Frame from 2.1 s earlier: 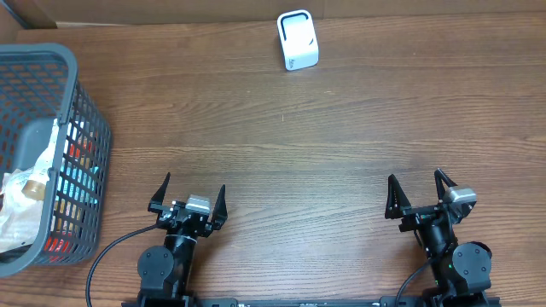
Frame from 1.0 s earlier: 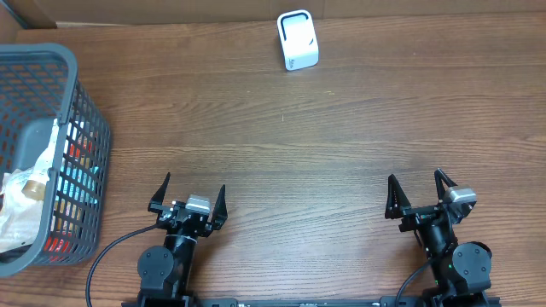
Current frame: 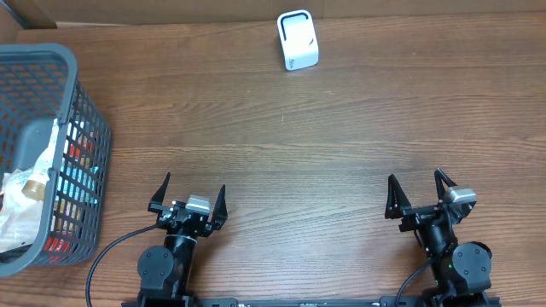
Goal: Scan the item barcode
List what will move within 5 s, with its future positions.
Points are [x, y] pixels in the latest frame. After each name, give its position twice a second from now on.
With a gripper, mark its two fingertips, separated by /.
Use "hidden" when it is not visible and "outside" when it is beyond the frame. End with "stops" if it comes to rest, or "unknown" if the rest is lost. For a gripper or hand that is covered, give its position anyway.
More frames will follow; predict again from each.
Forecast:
robot's left gripper: [170, 176]/[216, 187] [170, 176]/[216, 187] [170, 176]/[216, 187] [170, 176]/[216, 187] [171, 176]/[216, 187] [170, 176]/[216, 186] [167, 166]/[216, 179] [173, 123]/[223, 143] [163, 86]/[218, 106] [136, 78]/[196, 88] outside/[10, 120]
robot's right gripper: [391, 178]/[435, 172] [391, 178]/[435, 172] [391, 178]/[435, 172] [391, 178]/[435, 172] [391, 178]/[435, 172] [387, 180]/[431, 172] [394, 182]/[440, 173] [405, 179]/[455, 169] [391, 139]/[441, 132] [366, 131]/[410, 127] [365, 136]/[409, 132]

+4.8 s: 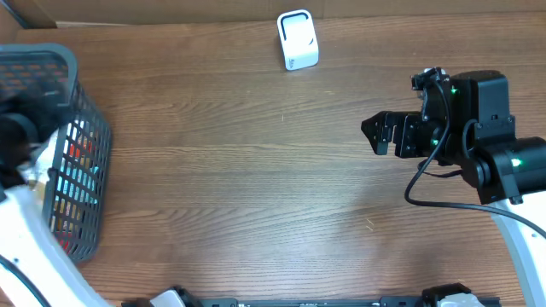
teal snack packet: [78, 181] [78, 181] [78, 181] [78, 181] [70, 161] [51, 112] [88, 96] [208, 131] [305, 159] [311, 159] [311, 159]
robot's left gripper: [14, 135]/[59, 95] [7, 178]/[27, 132] [54, 189]/[71, 152] [66, 186]/[68, 181] [61, 175]/[61, 175] outside [72, 54]/[73, 53] [233, 97]/[234, 97] [292, 148]/[309, 147] [249, 119]/[292, 114] [67, 109]/[112, 76]
robot's right gripper: [365, 132]/[409, 128] [366, 142]/[410, 139] [366, 144]/[410, 141] [366, 144]/[410, 140] [366, 144]/[410, 140] [366, 144]/[410, 140] [364, 143]/[408, 141] [363, 135]/[406, 132] [364, 134]/[408, 132] stops

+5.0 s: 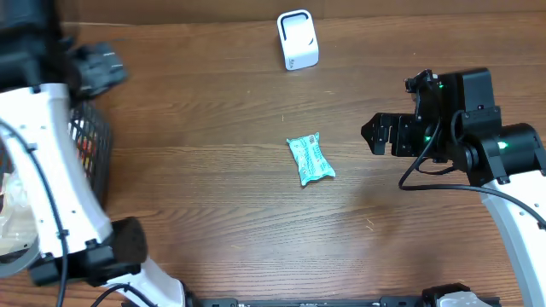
white tube with gold cap: [47, 160] [47, 160] [47, 160] [47, 160] [46, 160] [44, 157] [33, 142] [17, 121] [144, 83] [211, 106] [255, 147]
robot's left gripper: [67, 109]/[112, 76] [4, 170]/[28, 124] [20, 155]/[41, 118] outside/[32, 122] [32, 166]/[62, 149] [57, 158]/[58, 158] [48, 154]/[49, 154] outside [146, 65]/[147, 65] [242, 114]/[243, 114] [264, 151]/[265, 150]

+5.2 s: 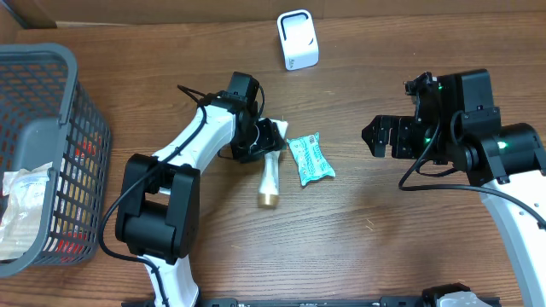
spaghetti pack with orange ends: [74, 196] [74, 196] [74, 196] [74, 196] [74, 196] [74, 195] [74, 195] [75, 193] [77, 190] [65, 174] [26, 124]
white plastic pouch: [26, 212] [26, 212] [26, 212] [26, 212] [26, 212] [26, 212] [26, 212] [29, 213] [37, 214] [42, 214] [42, 214]
robot's left gripper: [257, 158]/[281, 148] [209, 85]/[249, 68] [18, 121]/[57, 80] [8, 187]/[31, 143] [37, 198]/[62, 161] [57, 204]/[80, 172] [65, 192]/[89, 167] [69, 191]/[92, 171] [78, 176]/[79, 175] [62, 169]/[63, 168] outside

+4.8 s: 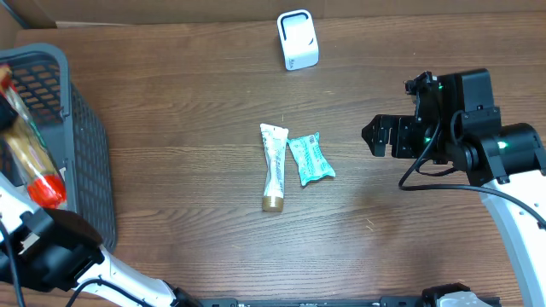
spaghetti pack with orange ends: [28, 140] [24, 101] [168, 120] [243, 152] [255, 172] stops
robot's left gripper: [11, 121]/[12, 120] outside [190, 63]/[190, 63] [247, 125]/[248, 124] [232, 152]/[265, 142] [145, 85]/[191, 62] outside/[27, 120] outside/[25, 152] [36, 210]/[68, 176] [47, 226]/[82, 198] [33, 224]/[69, 197]

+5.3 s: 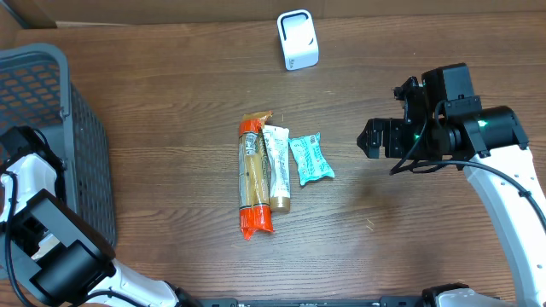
white plastic pouch: [42, 214] [42, 214] [40, 215] [38, 216] [37, 217] [35, 217] [48, 197] [53, 190] stops
robot's left gripper: [29, 226]/[64, 200] [29, 227]/[61, 205] [28, 227]/[58, 209] [20, 228]/[50, 211] [34, 222]/[39, 219] [42, 217]/[42, 217] [42, 133]/[43, 133] [21, 150]/[42, 123] [2, 192]/[19, 162] outside/[16, 132] [19, 186]/[39, 157]

